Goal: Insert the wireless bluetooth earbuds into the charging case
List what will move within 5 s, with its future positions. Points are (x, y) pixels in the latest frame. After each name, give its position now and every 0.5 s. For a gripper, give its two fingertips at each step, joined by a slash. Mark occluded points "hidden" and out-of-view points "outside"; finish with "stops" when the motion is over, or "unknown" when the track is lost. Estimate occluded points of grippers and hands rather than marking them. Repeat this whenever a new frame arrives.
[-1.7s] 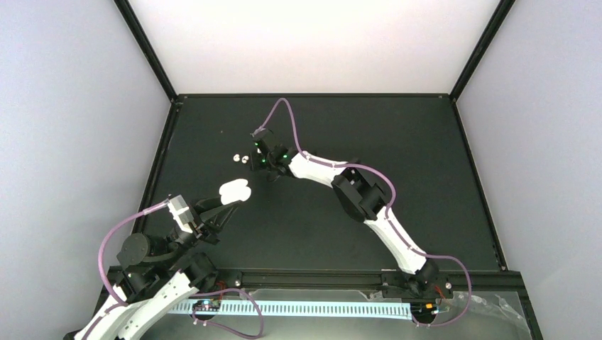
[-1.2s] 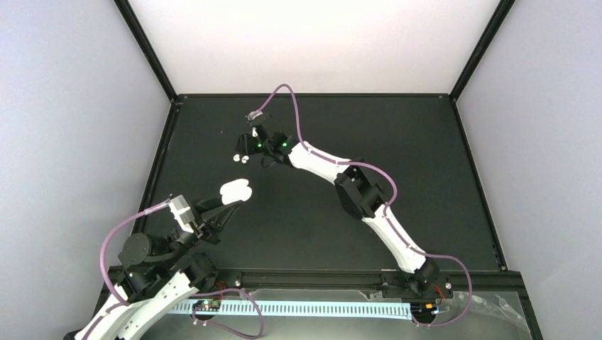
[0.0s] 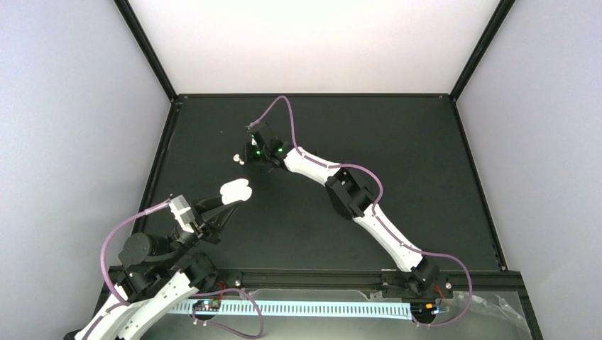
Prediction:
white charging case: (236, 192) (236, 192) (241, 191) (256, 191) (259, 191) stops
white earbud: (243, 162) (255, 168) (303, 186) (333, 206) stops
left gripper: (231, 194)/(243, 201) (231, 194)/(243, 201) (236, 193)/(247, 201) (252, 193)/(261, 201) (255, 193)/(265, 200) stops
right gripper: (241, 158)/(244, 163) (254, 164)/(257, 170) (303, 183)/(305, 190) (335, 203)/(335, 210) (338, 204)/(338, 211) (344, 201)/(345, 208) (345, 204)/(347, 212) (338, 206)/(338, 217) (333, 206)/(332, 215) (334, 202)/(337, 208) (334, 203)/(338, 210)

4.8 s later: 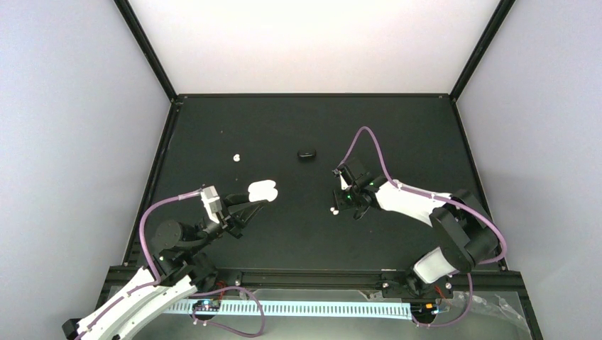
white charging case: (263, 191) (263, 192) (263, 192) (263, 192) (263, 192) (264, 192) (264, 192) (265, 193) (265, 193) (266, 192) (282, 181)
white earbud: (334, 210) (334, 210) (334, 210) (333, 209) (333, 209) (332, 209) (332, 210) (331, 210) (331, 209) (335, 193) (344, 147)
left gripper: (259, 193)/(268, 200) (259, 194)/(268, 201) (259, 194)/(268, 201) (259, 194)/(268, 201) (259, 194)/(268, 201) (259, 194)/(269, 201) (260, 195)/(269, 201) (261, 195)/(270, 202) (261, 195)/(270, 202) (262, 195)/(272, 202) (278, 185)/(287, 192)
right gripper: (334, 203)/(338, 209) (334, 204)/(337, 210) (333, 201)/(336, 208) (331, 199)/(334, 206) (330, 197)/(333, 204) (330, 201)/(334, 207) (329, 204)/(334, 209) (327, 206)/(332, 210) (330, 206)/(334, 210) (335, 189)/(338, 196) (345, 145)/(349, 151)

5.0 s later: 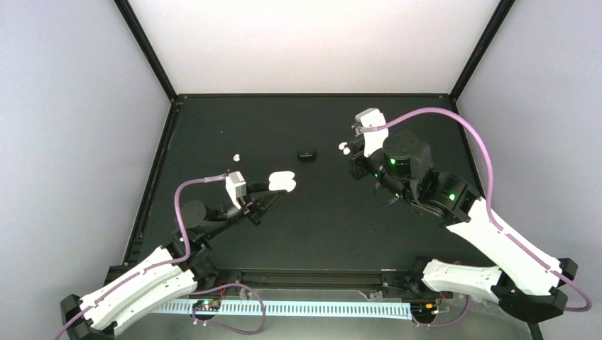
white charging case: (282, 181) (300, 164) (311, 156) (313, 158) (316, 159) (316, 160) (315, 159) (315, 162) (313, 175) (311, 188) (309, 196)
white earbud: (344, 147) (339, 147) (330, 149) (319, 156) (308, 164) (306, 164) (305, 164) (305, 163) hidden hidden hidden
left gripper: (278, 185)/(287, 192) (296, 168)/(305, 175) (307, 159)/(315, 167) (309, 161)/(315, 169) (310, 163)/(314, 172) (310, 163)/(314, 172) (310, 163)/(314, 171) (309, 166)/(313, 175) (307, 176)/(311, 187) (306, 186)/(309, 199) (305, 194)/(309, 207)
right gripper: (345, 145)/(349, 151) (340, 146)/(343, 152) (333, 148)/(334, 155) (322, 153)/(321, 161) (312, 157)/(308, 168) (311, 158)/(307, 168) (310, 158)/(306, 168) (312, 160)/(308, 171) (322, 168)/(318, 183) (332, 176)/(329, 196) (327, 188)/(324, 208)

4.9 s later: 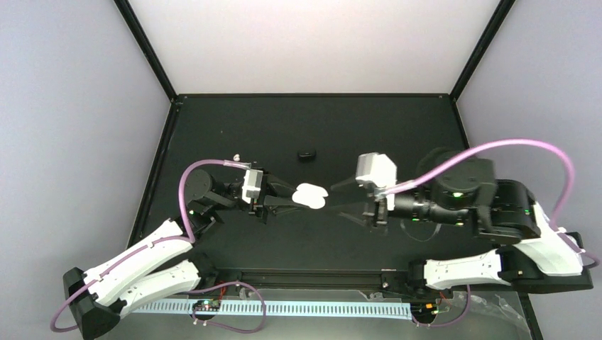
right gripper: (331, 188)/(328, 209) (316, 190)/(313, 207) (307, 191)/(304, 206) (302, 191)/(300, 204) (301, 192)/(299, 202) (306, 191)/(305, 198) (308, 190)/(306, 196) (305, 190)/(303, 196) (304, 190)/(302, 196) (302, 190)/(300, 198) (301, 191)/(298, 199)

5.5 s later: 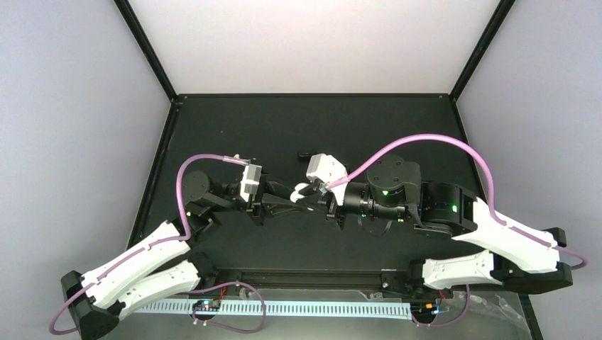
white charging case: (306, 196) (309, 196) (282, 187) (258, 190) (242, 192) (239, 192) stops
left gripper: (303, 193)/(307, 208) (304, 193)/(309, 208) (277, 189)/(284, 198) (253, 192)/(262, 200) (238, 195)/(247, 202) (234, 195)/(245, 203) stops
right gripper: (299, 192)/(296, 201) (314, 168)/(307, 199) (345, 142)/(325, 154) (277, 142)/(273, 152) (233, 144)/(240, 152) (228, 149)/(236, 155) (227, 152)/(236, 157) (230, 155)/(238, 161) (229, 158)/(238, 163) (228, 161)/(237, 165) (229, 152)/(237, 157)

